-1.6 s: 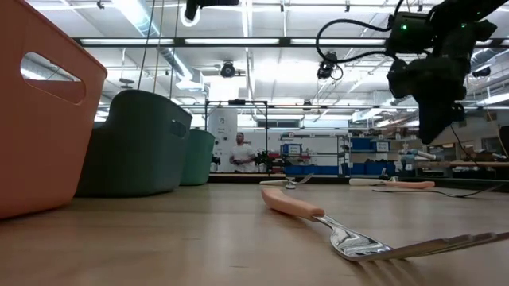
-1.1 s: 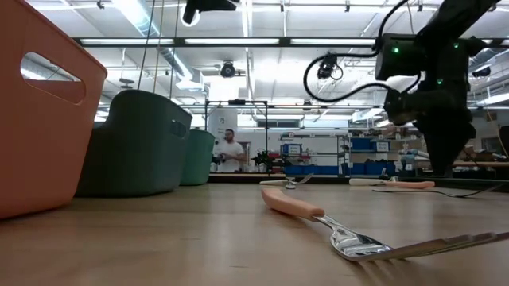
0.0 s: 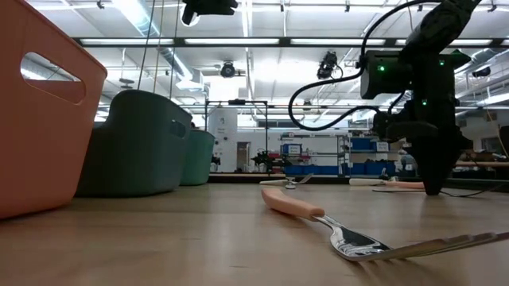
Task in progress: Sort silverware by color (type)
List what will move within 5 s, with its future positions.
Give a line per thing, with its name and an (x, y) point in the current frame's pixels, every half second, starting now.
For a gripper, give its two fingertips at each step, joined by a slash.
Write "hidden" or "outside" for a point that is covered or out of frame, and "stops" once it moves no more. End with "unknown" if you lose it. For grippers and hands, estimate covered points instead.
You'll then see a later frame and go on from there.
thin dark fork: (439, 191) (395, 155) (352, 118) (312, 84) (288, 59) (281, 58) (280, 63) (282, 66) (281, 65) (279, 64) (276, 67)
robot's left gripper: (234, 13)/(237, 6) (232, 17)/(236, 11) (232, 17)/(236, 11) (233, 19)/(237, 13) (254, 38)/(258, 31) (273, 44)/(277, 36) (275, 46)/(280, 38) (268, 57)/(273, 49) (276, 56)/(280, 49) (279, 54)/(280, 51) (280, 52)/(280, 52)
robot's right gripper: (436, 201)/(438, 201) (410, 185)/(411, 185) (382, 150)/(382, 150) (304, 77)/(304, 77) (282, 52)/(282, 52) (276, 60)/(277, 60) (279, 64)/(279, 64) (279, 65)/(279, 65) (278, 64)/(279, 64) stops

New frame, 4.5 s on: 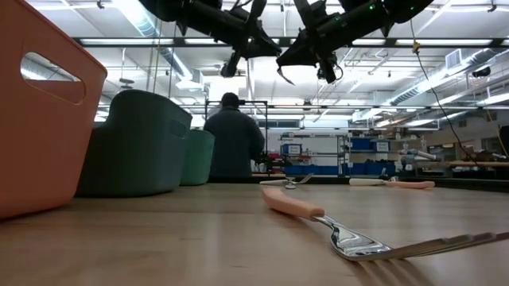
thin dark fork: (279, 64) (276, 67) (247, 68) (191, 84) hidden hidden hidden hidden hidden hidden hidden
robot's left gripper: (279, 54)/(280, 51) (280, 52)/(280, 52) (257, 59)/(258, 59) (195, 82)/(196, 82) (179, 113)/(180, 113) (179, 127)/(179, 127) (179, 127)/(179, 127) (180, 131)/(181, 131) (176, 128)/(179, 128) (172, 83)/(176, 81) (180, 67)/(183, 63)
robot's right gripper: (277, 63)/(278, 63) (276, 61)/(278, 64) (275, 56)/(279, 63) (276, 57)/(280, 64) (276, 58)/(280, 65) (278, 62)/(282, 69) (280, 68)/(284, 75) (281, 71)/(285, 77) (285, 77)/(289, 82) (329, 121)/(335, 124) (364, 148)/(371, 150)

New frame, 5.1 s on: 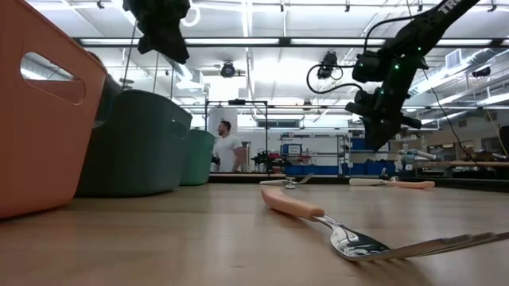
robot's left gripper: (184, 63)/(187, 59) (190, 59)/(194, 54) (202, 50)/(205, 45) (207, 45)/(211, 39) stops
robot's right gripper: (365, 149)/(372, 150) (350, 138)/(355, 139) (359, 142)/(363, 142) (368, 157)/(370, 157) (373, 157)/(373, 158) (366, 164)/(365, 163) (362, 171)/(361, 170) (359, 173)/(358, 173) (363, 183)/(362, 182) (369, 183)/(367, 181) (371, 188)/(371, 188)

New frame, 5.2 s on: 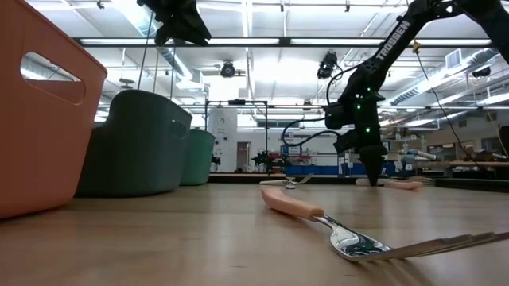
white-handled fork: (390, 182) (352, 125) (278, 22) (270, 4) (268, 2) (267, 2) hidden hidden hidden hidden (33, 79)
robot's left gripper: (207, 45)/(211, 39) (207, 45)/(211, 39) (230, 35)/(233, 28) (252, 28)/(255, 20) (265, 1)/outside outside (257, 1)/outside outside outside outside outside
robot's right gripper: (372, 184)/(372, 183) (344, 130)/(344, 131) (273, 11)/(273, 13) outside outside outside outside outside/(267, 3) outside/(266, 3) outside outside

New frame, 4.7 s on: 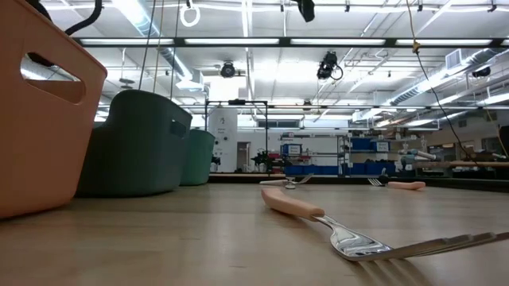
white-handled fork: hidden (33, 79) (46, 83) hidden hidden hidden hidden hidden hidden hidden hidden
peach-handled fork: (398, 184) (398, 184) (398, 184) (398, 184) (398, 184) (398, 184) (398, 184) (400, 184) (402, 184) (388, 169) (339, 117)
robot's left gripper: outside outside outside (10, 97)/outside (40, 87)/(28, 63) (87, 56)/(79, 32) (178, 74)/(177, 61) (208, 70)/(208, 62) (209, 78)/(211, 72) (213, 72)/(215, 65) (225, 53)/(229, 42)
robot's right gripper: outside outside outside/(268, 8) (279, 34)/(285, 45) (337, 130)/(346, 133) (367, 158)/(376, 159) (393, 177)/(402, 178) (391, 181)/(401, 182) (394, 190)/(403, 188) (389, 187)/(392, 187) (325, 111)/(326, 113)

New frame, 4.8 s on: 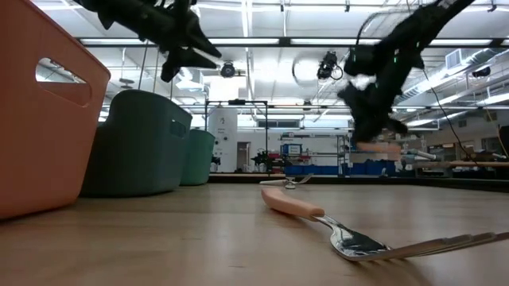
peach-handled fork: (367, 146) (296, 72) (267, 68) (259, 68) (242, 70) (173, 72) (117, 73) hidden hidden hidden hidden
robot's left gripper: (216, 68)/(220, 58) (238, 45)/(241, 34) (249, 62)/(253, 51) (248, 62)/(251, 52) (250, 54)/(250, 54) (213, 31)/(213, 30) (137, 79)/(137, 78) (138, 82)/(136, 77) (176, 53)/(177, 43) outside (203, 3)/outside
robot's right gripper: (353, 148)/(356, 149) (288, 70)/(290, 72) (257, 60)/(258, 63) (250, 63)/(252, 66) (248, 59)/(251, 64) (249, 54)/(253, 61) (250, 57)/(254, 63) (253, 62)/(257, 68) (277, 94)/(283, 98) (285, 150)/(290, 153) (305, 163)/(311, 166)

